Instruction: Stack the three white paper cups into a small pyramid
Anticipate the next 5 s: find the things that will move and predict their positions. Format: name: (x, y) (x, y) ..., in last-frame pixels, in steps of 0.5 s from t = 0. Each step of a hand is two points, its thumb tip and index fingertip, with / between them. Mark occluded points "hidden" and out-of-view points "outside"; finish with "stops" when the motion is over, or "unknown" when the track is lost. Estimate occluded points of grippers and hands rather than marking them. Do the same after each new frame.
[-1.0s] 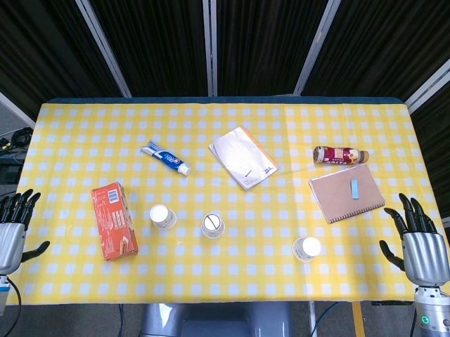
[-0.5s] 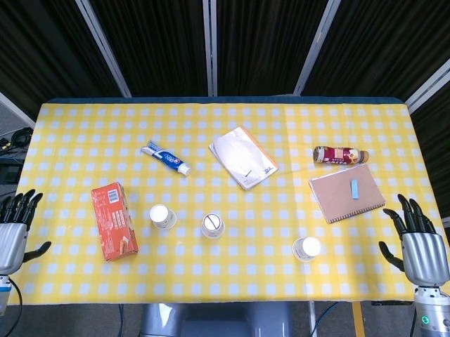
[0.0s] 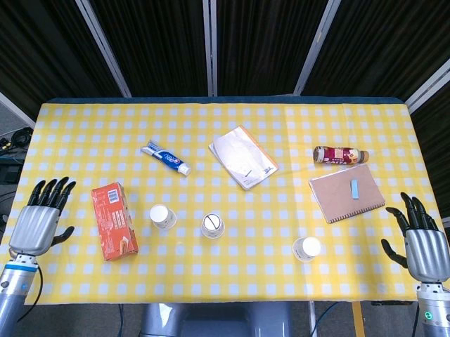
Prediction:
white paper cup: (162, 216) (162, 216) (162, 216) (167, 217) (187, 223) (208, 227) (212, 226) stops
white paper cup with black line: (213, 225) (213, 225) (213, 225) (213, 225) (213, 225) (232, 227) (236, 227) stops
left robot hand: (73, 228)/(75, 183) (116, 219)/(126, 190) (145, 220)/(159, 193) (157, 224)/(170, 199) (176, 230)/(189, 207) (197, 234)/(211, 211) (191, 236)/(210, 202) (130, 237)/(141, 195) (82, 242)/(85, 197) (78, 243)/(80, 198) (79, 244)/(80, 198)
right robot hand: (383, 240)/(387, 208) (389, 238)/(394, 206) (394, 236)/(400, 205) (396, 235)/(402, 204) (396, 235)/(402, 204) (395, 236)/(402, 205) (394, 239)/(400, 208) (375, 246)/(379, 208) (341, 252)/(338, 215) (314, 259)/(306, 229) (312, 262)/(302, 230)

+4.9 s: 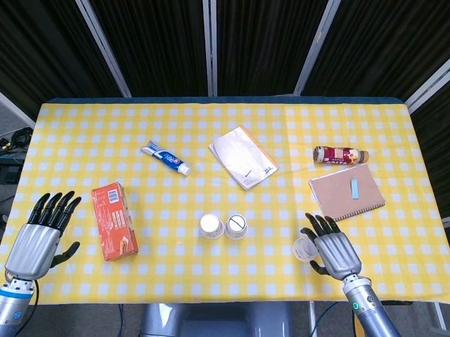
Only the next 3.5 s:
white paper cup: (307, 249) (305, 246) (296, 235) (271, 210) (236, 211) (223, 220) (222, 222) (221, 225)
left robot hand: (79, 244)/(80, 198) (78, 243)/(80, 198) (77, 242)/(78, 196) (75, 239)/(75, 193) (73, 238)/(72, 191) stops
right robot hand: (311, 262)/(302, 230) (312, 258)/(303, 227) (305, 246)/(298, 219) (281, 221)/(274, 196) (246, 221)/(237, 196) (233, 229)/(222, 206) (232, 231)/(221, 208) (230, 234)/(219, 210)

